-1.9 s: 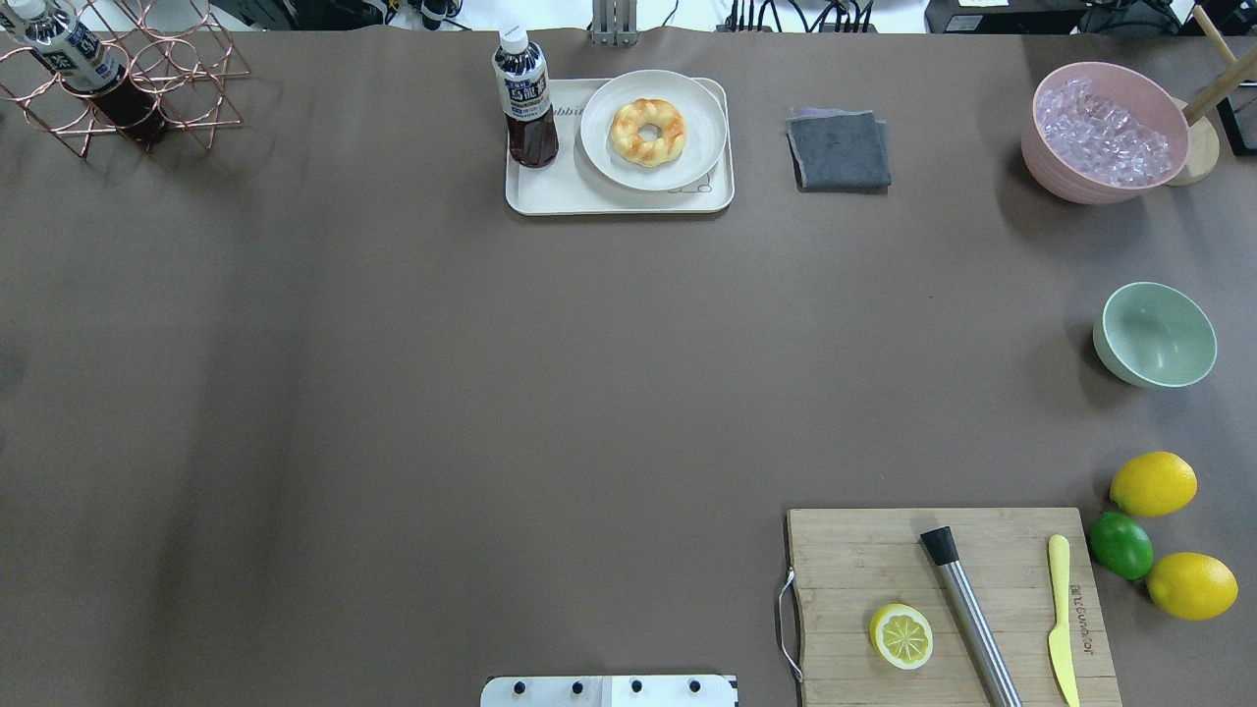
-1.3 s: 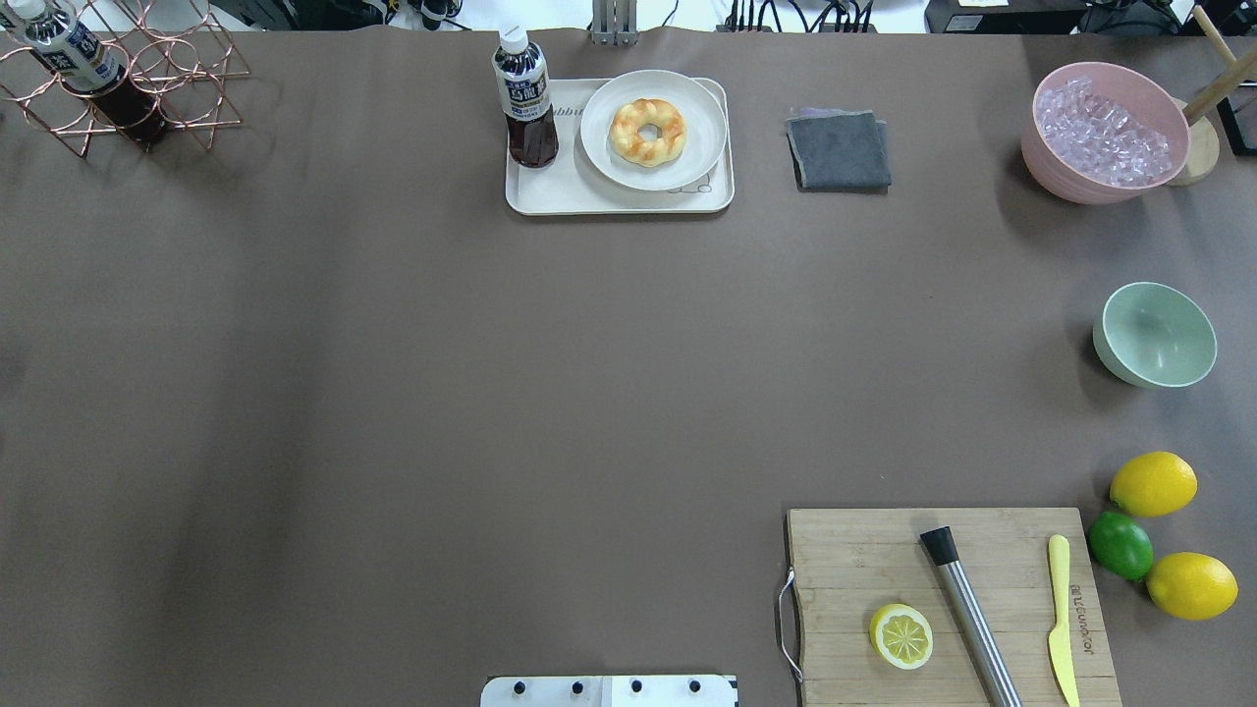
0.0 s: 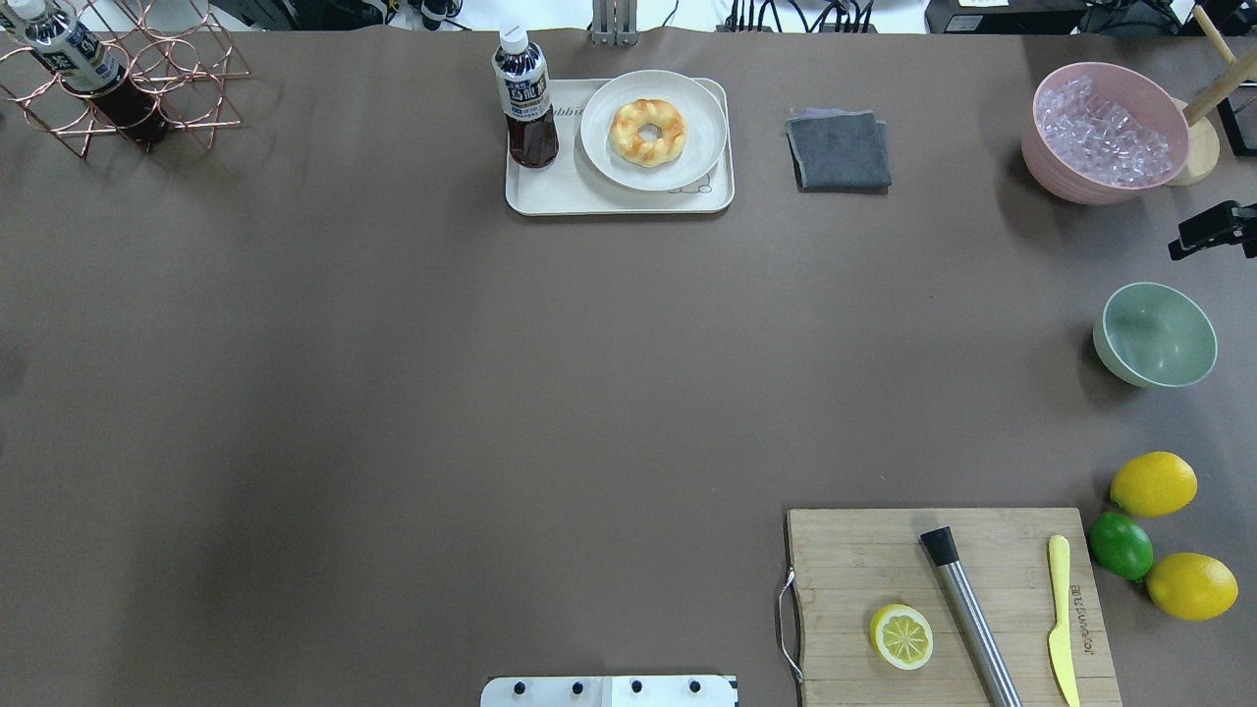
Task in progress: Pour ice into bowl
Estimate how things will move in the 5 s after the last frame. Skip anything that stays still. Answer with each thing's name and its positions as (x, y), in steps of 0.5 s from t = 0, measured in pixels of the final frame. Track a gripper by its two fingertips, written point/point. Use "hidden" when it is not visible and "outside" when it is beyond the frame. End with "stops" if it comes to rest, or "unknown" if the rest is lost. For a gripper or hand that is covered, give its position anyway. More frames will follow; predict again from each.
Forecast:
green bowl: (1155, 336) (1155, 336) (1155, 336) (1157, 341) (1149, 333) (1110, 292) (1048, 224) (944, 181) (789, 167) (613, 184) (484, 254)
robot's right gripper: (1173, 254)/(1242, 251) (1146, 289)/(1210, 283) (1173, 334)/(1236, 325) (1185, 344)/(1224, 338) (1191, 335)/(1195, 334) (1158, 298)/(1161, 298) (1099, 225)/(1103, 224) (1005, 180)/(1010, 180) (849, 160)/(853, 160) (667, 177)/(672, 177) (542, 240)/(546, 240)

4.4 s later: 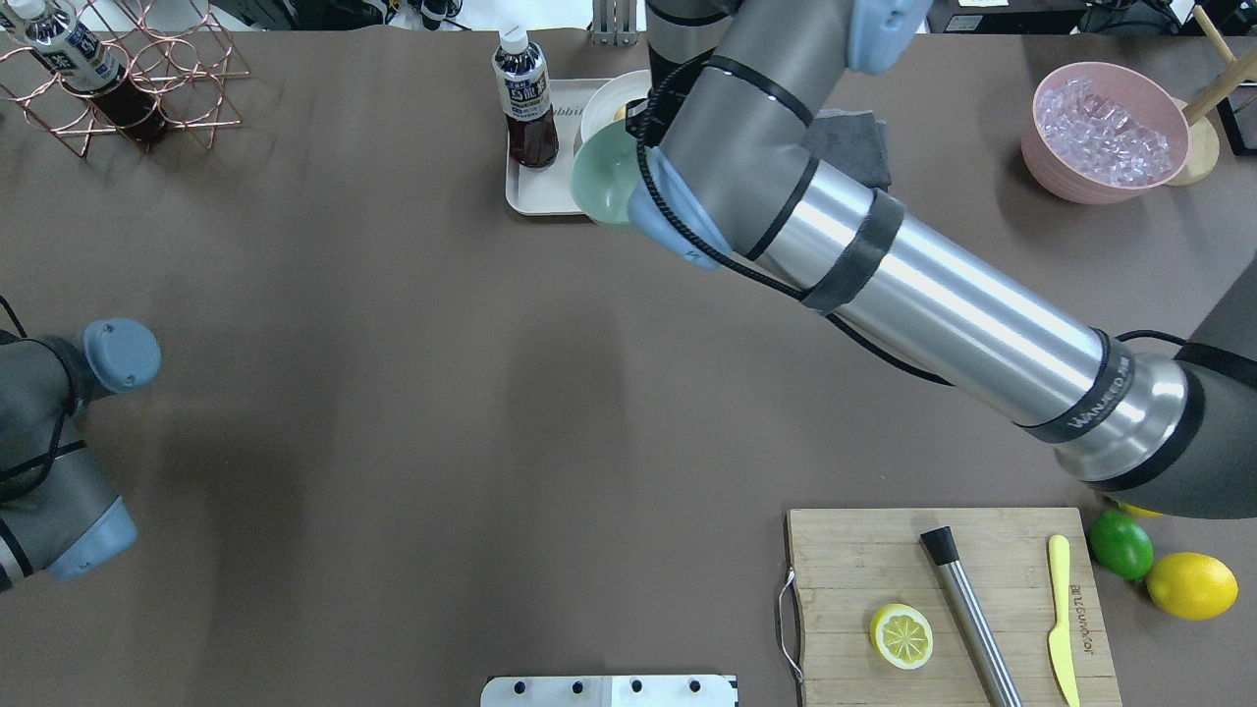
green bowl: (636, 175) (499, 239) (414, 325) (407, 345) (400, 366) stops
robot's left gripper: outside outside outside outside outside outside/(5, 316) (33, 323)/(71, 281) (69, 300)/(111, 256) (179, 301)/(221, 256) (285, 319)/(322, 270) (384, 332)/(413, 277)
robot's right gripper: (690, 172)/(694, 172) (559, 225)/(564, 225) (470, 317)/(474, 316) (438, 359)/(441, 359) (449, 370)/(452, 369) (450, 349)/(466, 347) (434, 274)/(497, 274) (534, 108)/(612, 106) (786, 43)/(859, 26) (1054, 58)/(1130, 54) (1218, 132)/outside

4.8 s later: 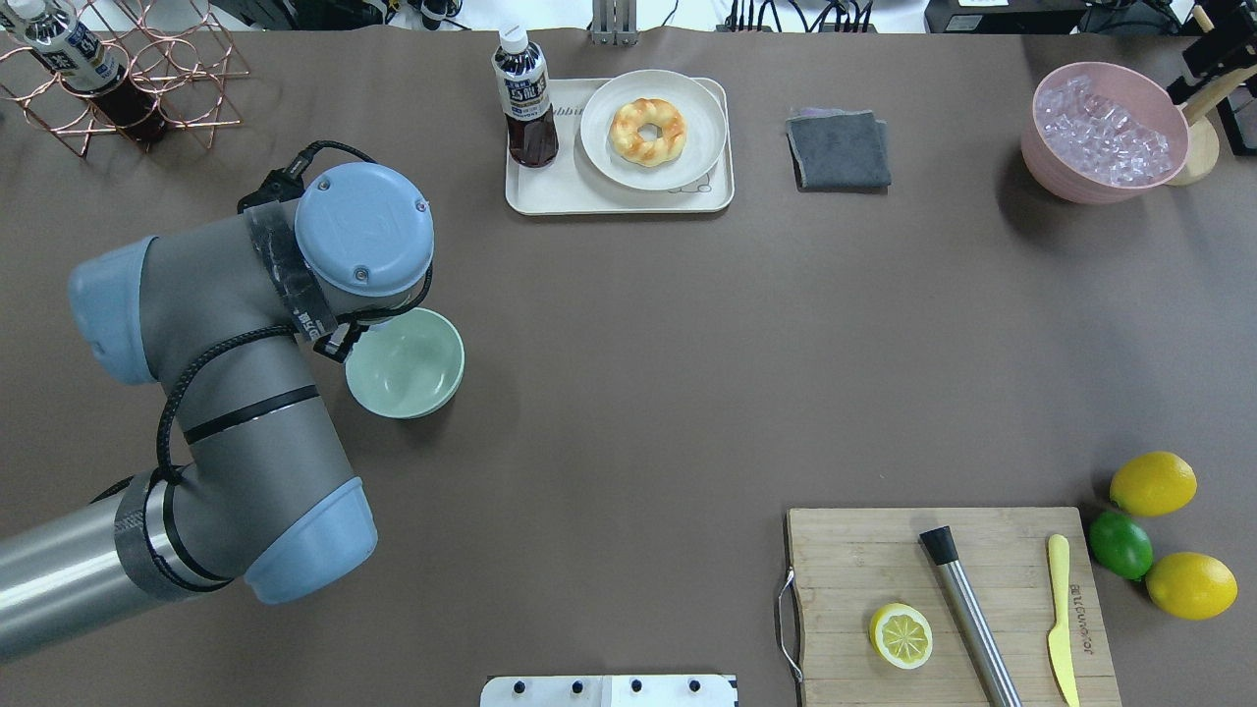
light blue cup: hidden hidden hidden (448, 328) (445, 304) (445, 299) (458, 302) (463, 316) (404, 313) (256, 290) (139, 271)
robot's left gripper: (355, 329)/(386, 276) (421, 345)/(445, 288) (459, 376)/(475, 321) (478, 361)/(488, 304) (475, 335)/(477, 277) (477, 326)/(471, 268) (492, 323)/(480, 266) (502, 341)/(490, 285) (444, 343)/(439, 285) (308, 326)/(314, 269) (89, 291)/(110, 235)
robot's right gripper: (1173, 100)/(1245, 93) outside outside outside outside outside outside outside outside outside outside

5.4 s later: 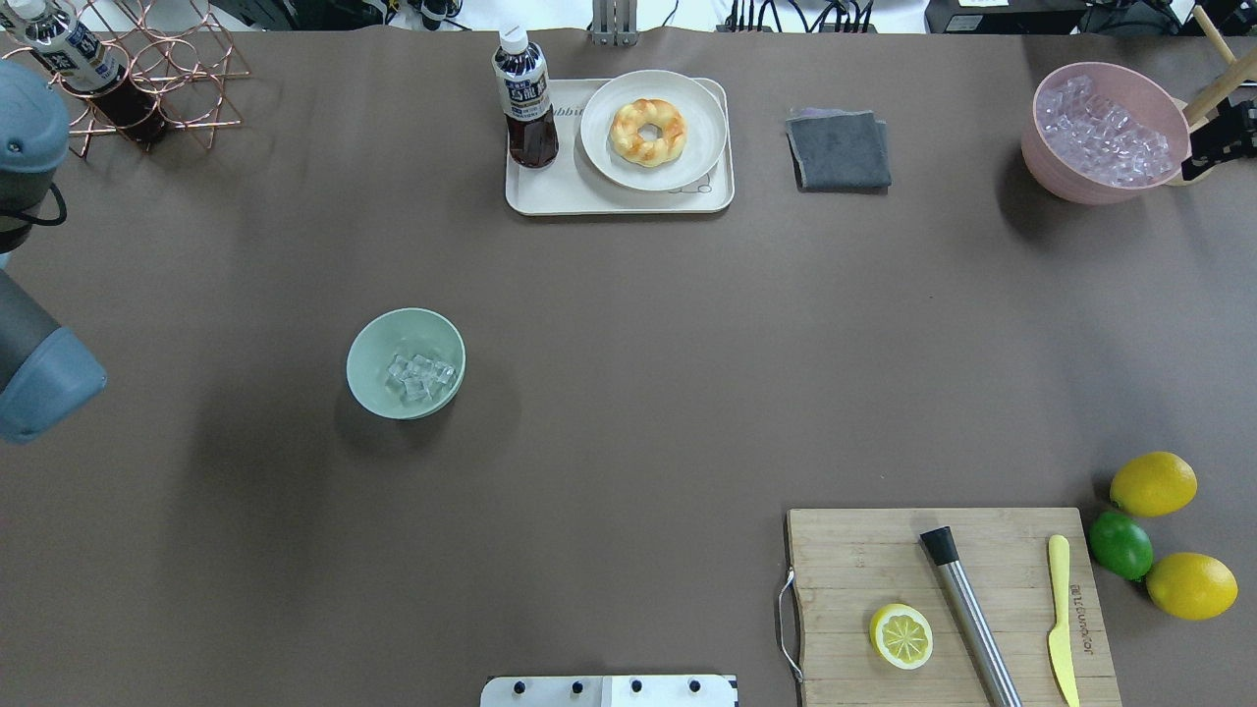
green bowl: (405, 363) (405, 363) (405, 363) (405, 363) (405, 363) (405, 363) (405, 363) (398, 366) (396, 356) (485, 293) (610, 215)
clear ice cubes: (416, 375) (416, 375) (416, 375) (416, 375) (416, 375) (416, 375) (416, 375) (410, 378) (408, 369) (493, 310) (613, 235)
robot's right gripper: (1191, 177)/outside (1041, 144)/(1126, 154) (816, 183)/(897, 195) (606, 255)/(688, 265) (494, 317)/(572, 321) (450, 357)/(525, 356) (418, 374)/(490, 371) (437, 371)/(464, 370) (451, 357)/(454, 357) (494, 292)/(498, 292) (644, 195)/(648, 195)

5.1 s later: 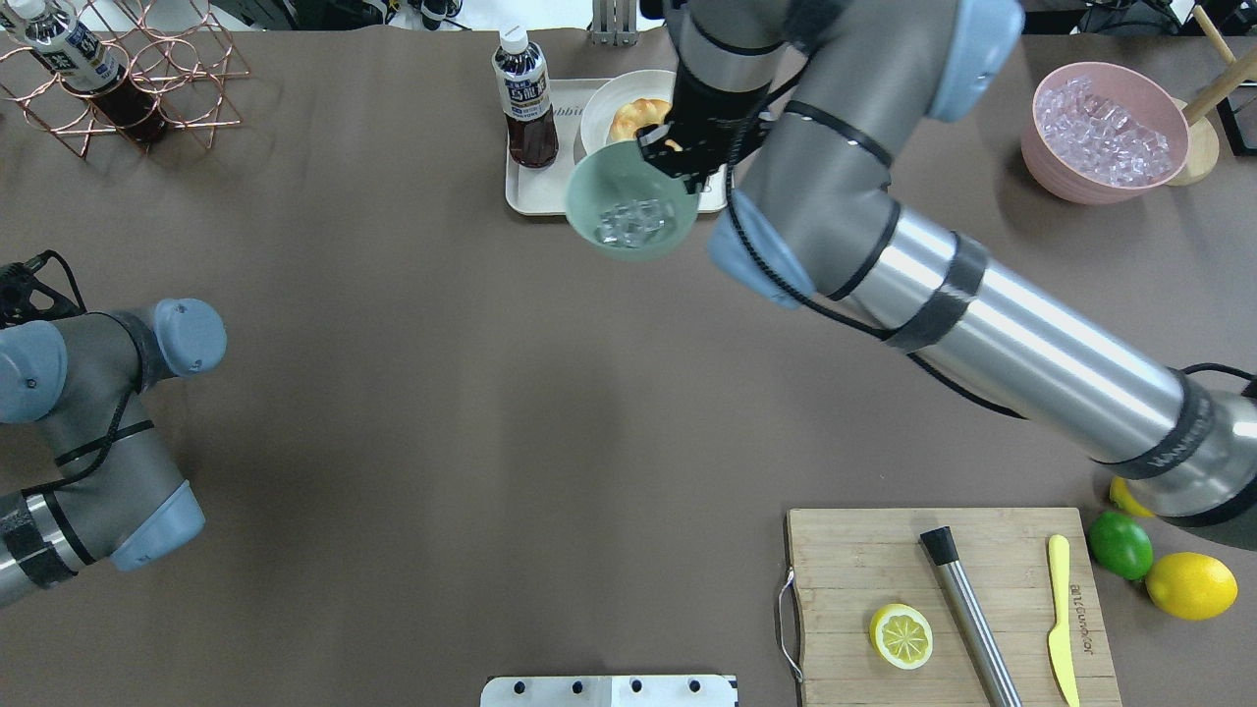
green bowl: (632, 200) (886, 174) (1102, 210) (1202, 273) (1233, 302) (1235, 309) (1237, 316) stops
clear ice cubes: (634, 222) (874, 195) (1084, 227) (1184, 289) (1213, 314) (1216, 319) (1219, 326) stops
robot's left gripper: outside outside/(10, 351) outside/(26, 242) outside outside outside outside outside outside outside outside
robot's right gripper: (685, 188)/(689, 187) (924, 157)/(927, 157) (1162, 191)/(1166, 190) (1255, 269)/outside outside outside outside outside outside outside outside

